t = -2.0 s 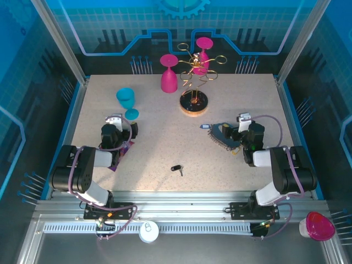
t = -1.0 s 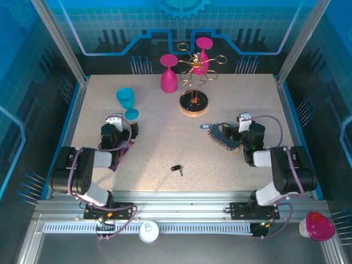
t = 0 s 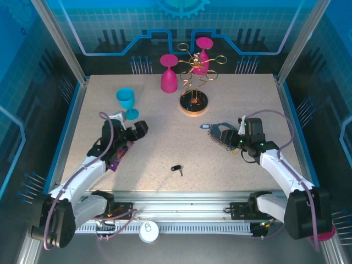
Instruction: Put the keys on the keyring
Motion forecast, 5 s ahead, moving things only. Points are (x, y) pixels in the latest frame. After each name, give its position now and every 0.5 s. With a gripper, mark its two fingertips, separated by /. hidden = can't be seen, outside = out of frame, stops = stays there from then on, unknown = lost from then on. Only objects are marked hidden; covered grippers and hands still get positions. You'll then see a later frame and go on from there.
metal keyring plate with tags: (224, 136) (224, 136) (224, 136) (224, 136) (224, 136) (225, 136) (224, 139) (220, 146) (215, 152) (214, 153) (209, 150)
robot's left gripper: (129, 130)/(144, 124) (152, 143)/(168, 141) (150, 145)/(166, 143) (150, 146)/(166, 143) (150, 145)/(165, 142) (148, 144)/(164, 141) (146, 144)/(162, 141) (146, 145)/(162, 142) (147, 145)/(163, 142) (146, 144)/(162, 141) (141, 137)/(159, 139)
robot's right gripper: (224, 135)/(234, 138) (214, 137)/(224, 137) (210, 128)/(216, 130) (210, 127)/(214, 128) (210, 127)/(213, 127) (211, 127)/(211, 127) (207, 137)/(207, 137) (203, 160)/(203, 160) (202, 160)/(204, 159) (203, 160)/(204, 159) (202, 149)/(203, 149)

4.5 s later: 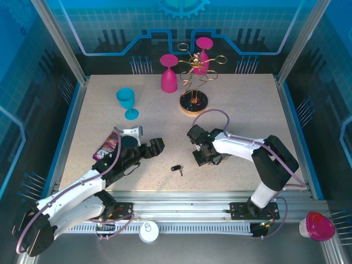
metal keyring plate with tags: (214, 153) (209, 150) (189, 150) (190, 156) (189, 159) (187, 157) (184, 156) (183, 155) (180, 153) (178, 151) (171, 152)
key with black tag: (178, 169) (178, 169) (178, 169) (184, 172) (188, 173) stops
robot's left gripper: (146, 144)/(162, 141) (141, 137)/(159, 139) (157, 127)/(168, 140) (175, 138)/(177, 148) (181, 138)/(182, 145) (180, 136)/(182, 143) (181, 138)/(181, 143) (181, 140)/(181, 143) (180, 141)/(180, 141) (176, 135)/(176, 135) (158, 136)/(158, 136)
robot's right gripper: (203, 160)/(204, 159) (202, 148)/(203, 148) (196, 144)/(196, 144) (194, 149)/(194, 149) (191, 142)/(191, 142) (187, 143)/(187, 142) (184, 141)/(184, 140) (184, 141)/(184, 141) (182, 140)/(182, 140) (191, 134)/(195, 125) (189, 137)/(192, 130)

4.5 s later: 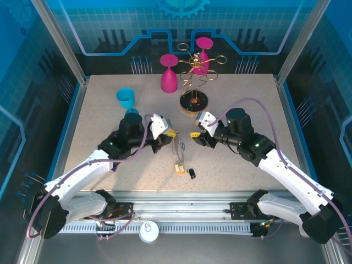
metal keyring plate with tags: (178, 151) (171, 152) (164, 153) (158, 153) (158, 152) (161, 155) (162, 155) (173, 151) (180, 148) (176, 153) (174, 155)
robot's left gripper: (175, 135)/(175, 135) (158, 136)/(158, 136) (158, 138)/(158, 138) (155, 140)/(156, 140) (157, 144)/(157, 144) (158, 145)/(158, 145) (150, 145)/(159, 134) (151, 123)/(160, 132) (170, 139)/(172, 149) (174, 143)/(174, 150) (174, 144)/(175, 148)
robot's right gripper: (192, 133)/(196, 125) (189, 137)/(192, 130) (181, 145)/(183, 140) (165, 155)/(166, 152) (161, 148)/(162, 143) (159, 146)/(160, 143) (161, 145)/(161, 144) (180, 136)/(180, 136) (180, 139)/(180, 139) (177, 143)/(177, 143) (176, 144)/(176, 144)

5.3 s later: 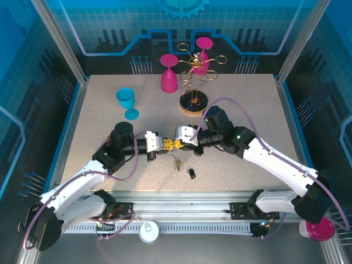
metal keyring plate with tags: (176, 155) (175, 155) (173, 155) (172, 156) (171, 157) (171, 157) (171, 158) (171, 158) (171, 160) stops
robot's left gripper: (174, 145)/(174, 146) (173, 147)/(173, 147) (172, 147)/(172, 147) (171, 150)/(171, 150) (170, 147)/(170, 147) (170, 150)/(170, 150) (170, 150)/(170, 151) (169, 145)/(169, 153) (165, 151)/(166, 159) (168, 150)/(169, 155) (168, 152)/(169, 154)
robot's right gripper: (176, 145)/(176, 144) (188, 144)/(189, 137) (186, 150)/(187, 144) (179, 149)/(179, 146) (176, 150)/(176, 146) (173, 151)/(173, 147) (173, 151)/(173, 149) (173, 149)/(173, 148) (173, 153)/(173, 153) stops

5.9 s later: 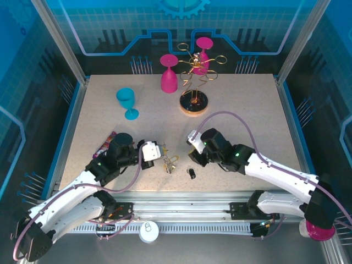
key with black tag: (191, 173) (191, 173) (191, 173) (191, 173) (191, 173) (189, 162) (184, 164) (175, 163) (173, 161) stops
robot's left gripper: (165, 151)/(165, 151) (164, 152)/(164, 152) (164, 152)/(164, 152) (164, 152)/(164, 152) (164, 152)/(164, 152) (165, 152)/(165, 152) (168, 156)/(168, 156) stops
robot's right gripper: (191, 153)/(194, 149) (192, 165)/(197, 163) (190, 168)/(194, 167) (190, 169)/(192, 168) (190, 169)/(190, 169) (191, 159)/(191, 159) (183, 160)/(183, 160) (176, 161)/(176, 161) (174, 161)/(174, 160) stops

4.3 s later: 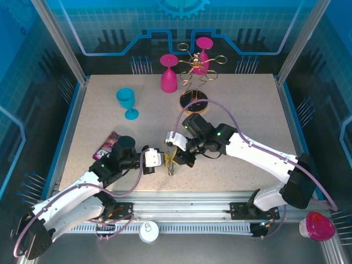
robot's left gripper: (169, 159)/(169, 159) (169, 159)/(169, 159) (169, 158)/(169, 159) (169, 159)/(169, 159) (169, 159)/(169, 159) (169, 157)/(169, 157) (170, 155)/(170, 155) (171, 155)/(171, 155) (170, 154)/(171, 155) (173, 152)/(173, 152) (175, 153)/(175, 153)
robot's right gripper: (173, 160)/(173, 160) (173, 160)/(173, 160) (173, 159)/(173, 159) (171, 158)/(171, 157) (172, 156)/(172, 156) (173, 154)/(173, 154) (175, 154)/(175, 154) (178, 153)/(178, 152) (177, 154)/(181, 147) (187, 154)/(189, 147) (179, 155)/(179, 150)

